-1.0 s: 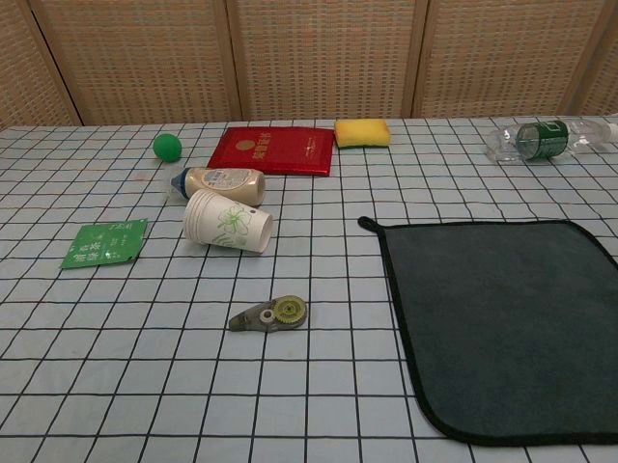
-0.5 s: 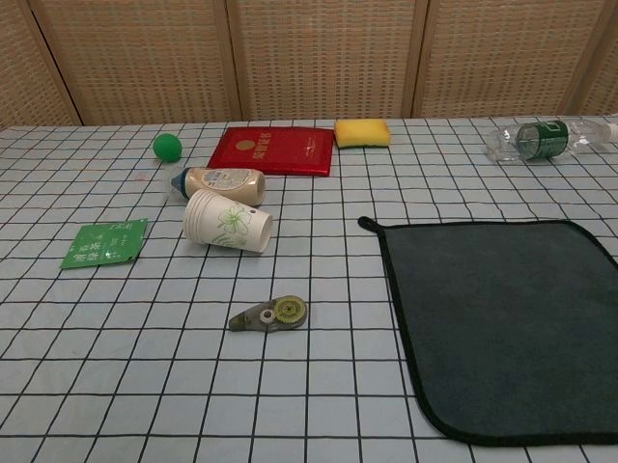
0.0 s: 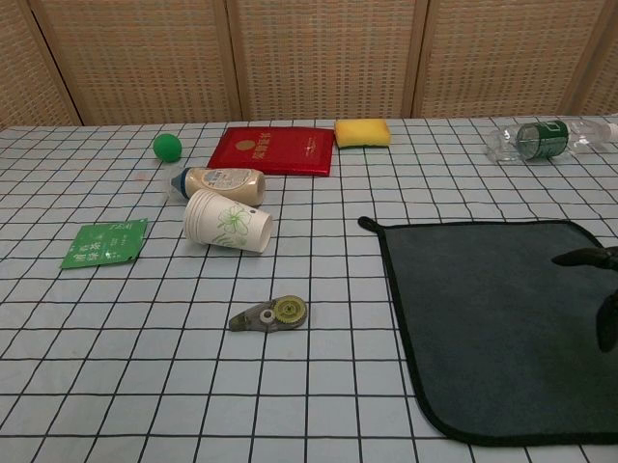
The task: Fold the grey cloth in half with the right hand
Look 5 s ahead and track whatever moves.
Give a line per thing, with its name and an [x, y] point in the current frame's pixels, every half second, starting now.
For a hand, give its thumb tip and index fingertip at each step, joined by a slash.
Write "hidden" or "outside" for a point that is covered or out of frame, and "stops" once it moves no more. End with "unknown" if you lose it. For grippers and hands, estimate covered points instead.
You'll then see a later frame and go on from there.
grey cloth with yellow underside: [521, 328] [521, 328] [521, 328] [521, 327] [518, 318] [511, 298] [506, 280] [505, 268] [504, 264] [504, 258] [504, 254]
right five-fingered robot hand: [616, 391]/[606, 350] [616, 447]/[570, 405] [614, 447]/[569, 411] [606, 432]/[571, 408] [584, 387]/[563, 378] [548, 315]/[535, 311] [517, 262]/[508, 259] [496, 237]/[487, 231] [486, 227]/[478, 220] [483, 215]/[474, 208] [484, 209]/[477, 202]

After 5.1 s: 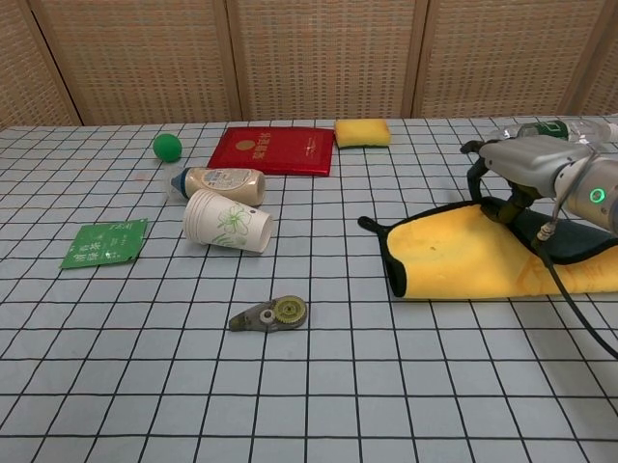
right five-fingered robot hand: [485, 207]/[477, 201] [482, 213]/[474, 206] [492, 222]/[458, 133] [543, 245]/[510, 196] [579, 282]/[553, 254] [576, 284]/[556, 264] [571, 265]/[560, 256] [562, 222]/[557, 213] [576, 213]/[572, 206] [585, 233]/[573, 166] [602, 216]/[582, 114]

